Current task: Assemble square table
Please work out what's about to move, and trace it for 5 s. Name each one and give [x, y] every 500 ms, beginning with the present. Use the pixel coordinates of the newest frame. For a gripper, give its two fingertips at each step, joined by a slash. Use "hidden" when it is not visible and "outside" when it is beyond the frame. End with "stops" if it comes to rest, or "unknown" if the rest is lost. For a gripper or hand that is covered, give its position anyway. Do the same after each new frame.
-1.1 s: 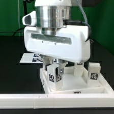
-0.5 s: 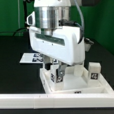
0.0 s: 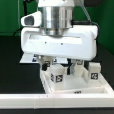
white square tabletop: [69, 81] [69, 81] [69, 81] [69, 81] [69, 82] [70, 82] [70, 82] [70, 82] [70, 82] [70, 82] [72, 83]
gripper: [47, 71]/[69, 74] [46, 73]/[70, 73] [50, 73]/[64, 72] [52, 73]/[62, 74] [53, 72]/[60, 75] [53, 71]/[63, 77] [50, 72]/[71, 76] [46, 73]/[70, 72] [47, 75]/[69, 72] [52, 74]/[63, 74] [54, 73]/[62, 75]

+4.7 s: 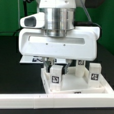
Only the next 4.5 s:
white square tabletop: [70, 82] [73, 83] [74, 83] [74, 83] [74, 83] [73, 83] [72, 83] stops
gripper: [52, 73]/[63, 74] [55, 73]/[61, 76] [54, 71]/[66, 78] [50, 73]/[73, 76] [45, 75]/[68, 74] [48, 75]/[64, 74] [51, 75]/[61, 75] [51, 73]/[61, 75] [48, 69]/[64, 73] [47, 53]/[69, 56]

